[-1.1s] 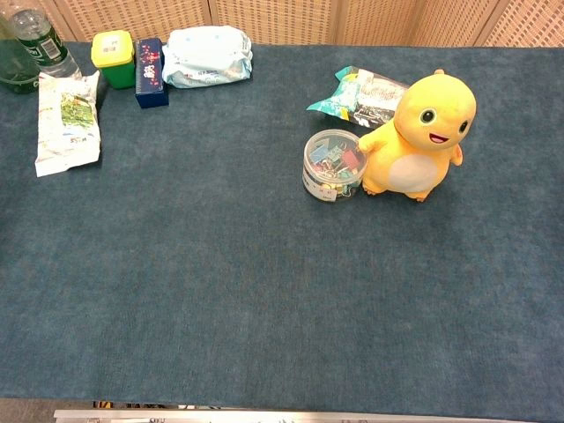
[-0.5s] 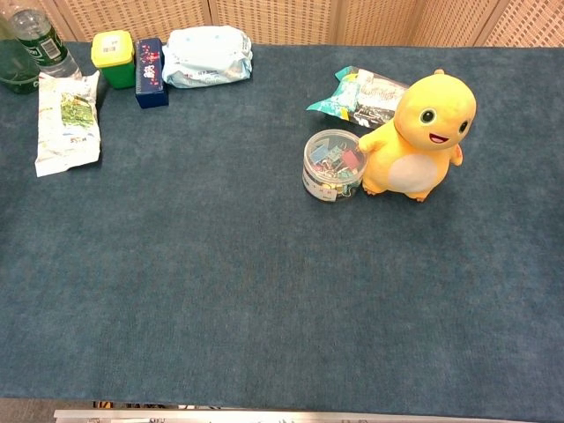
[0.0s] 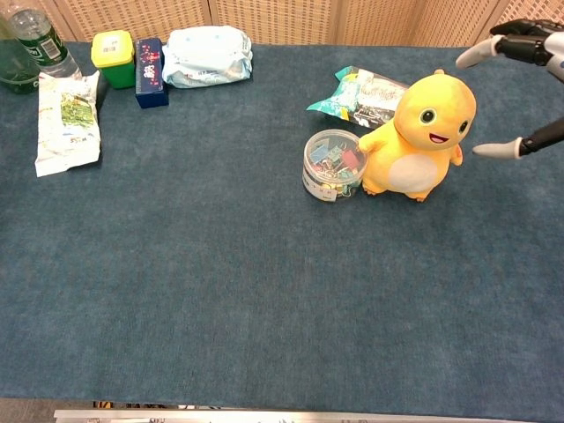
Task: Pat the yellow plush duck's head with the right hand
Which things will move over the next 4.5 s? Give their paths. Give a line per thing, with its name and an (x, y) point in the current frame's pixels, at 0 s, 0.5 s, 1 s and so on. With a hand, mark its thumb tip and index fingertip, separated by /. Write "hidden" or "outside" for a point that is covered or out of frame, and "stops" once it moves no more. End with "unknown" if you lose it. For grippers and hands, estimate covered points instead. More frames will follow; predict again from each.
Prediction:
yellow plush duck: (418, 139) (418, 139) (417, 141) (413, 144) (415, 142) (412, 147) (410, 148) (413, 145) (412, 141) (412, 140)
right robot hand: (475, 150)/(458, 63) (433, 93)/(409, 57) (397, 109)/(384, 56) (379, 121)/(368, 71) (384, 117)/(374, 69) (379, 134)/(366, 79) (376, 135)/(364, 81) (388, 129)/(376, 71) (428, 118)/(423, 34) (486, 123)/(489, 3)

